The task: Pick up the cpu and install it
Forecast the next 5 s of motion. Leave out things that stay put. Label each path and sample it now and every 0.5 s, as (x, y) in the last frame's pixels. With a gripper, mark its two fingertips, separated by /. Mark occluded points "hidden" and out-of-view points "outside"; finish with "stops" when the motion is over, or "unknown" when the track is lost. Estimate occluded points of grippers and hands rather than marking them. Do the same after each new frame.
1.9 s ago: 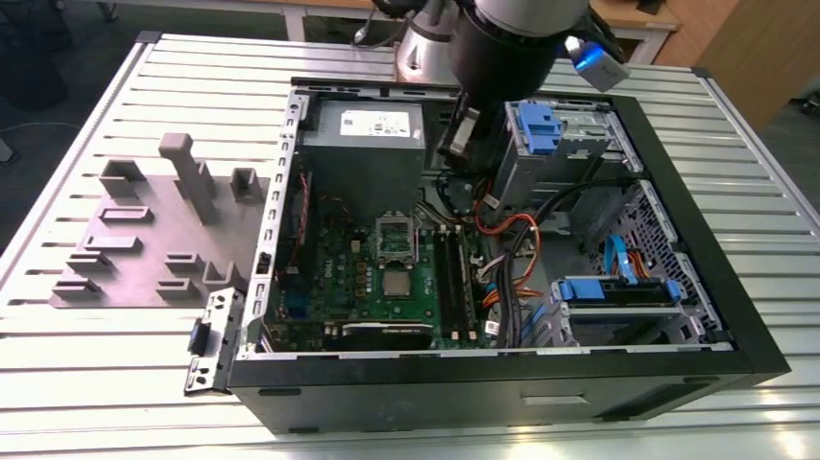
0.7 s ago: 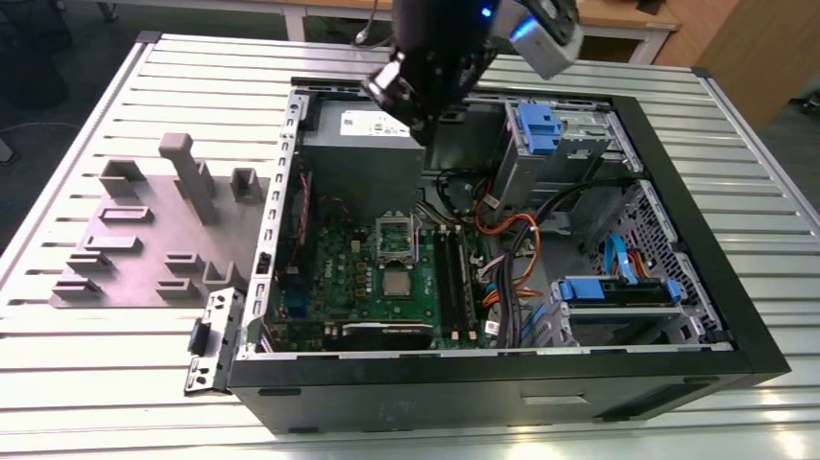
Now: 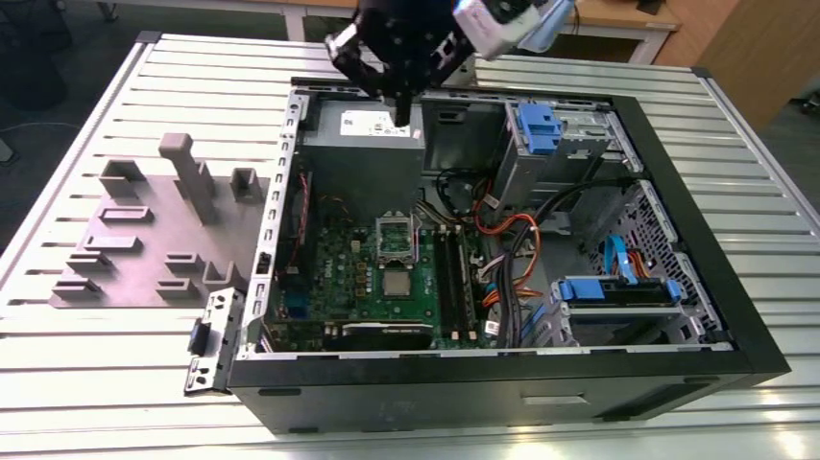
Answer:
gripper: (401, 123)/(401, 123) (389, 112)/(389, 112) (382, 106)/(381, 106) (379, 103)/(379, 103) (379, 103)/(379, 103) (379, 103)/(379, 103) (379, 105)/(379, 105) (379, 108)/(378, 108) (379, 112)/(378, 112) (378, 119)/(378, 119) (378, 126)/(378, 126)

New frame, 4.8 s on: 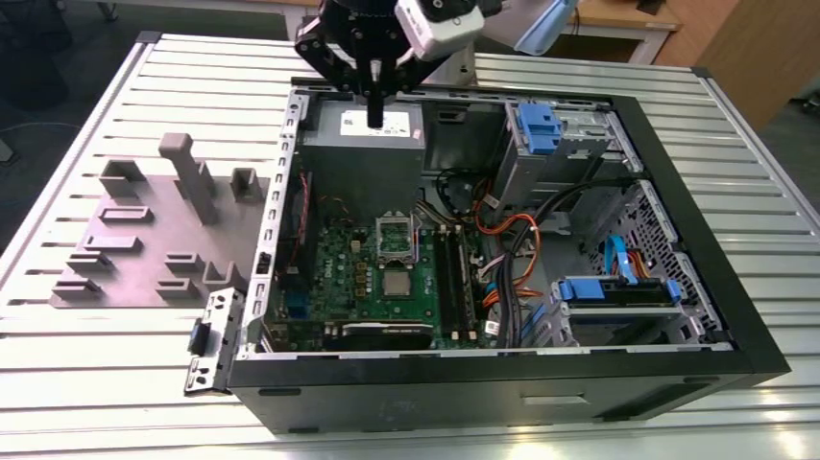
gripper: (378, 123)/(378, 123) (378, 128)/(377, 128) (377, 131)/(377, 131) (377, 135)/(376, 136) (377, 142)/(376, 142) (376, 145)/(376, 145) (376, 147)/(375, 147) (376, 153)/(375, 153) stops

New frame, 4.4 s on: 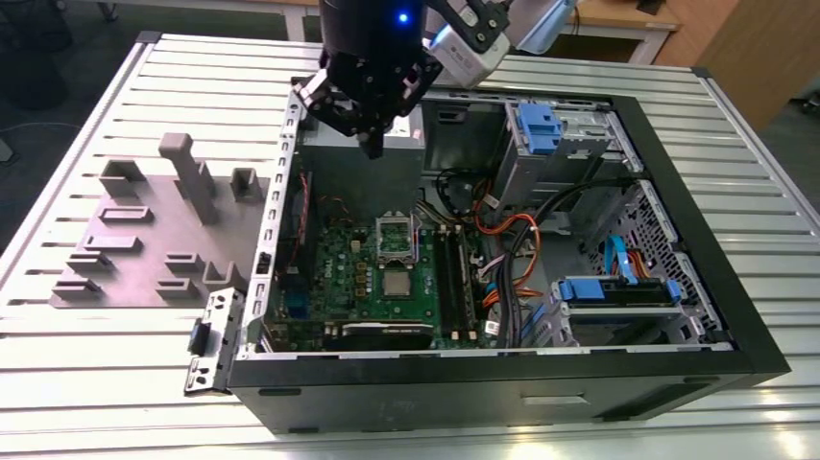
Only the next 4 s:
gripper: (375, 156)/(374, 156) (374, 157)/(373, 157) (374, 159)/(373, 159) (373, 166)/(373, 166) (373, 171)/(372, 171) (372, 175)/(372, 175) (372, 183)/(372, 183) (373, 190)/(372, 191) (373, 192)/(373, 193)

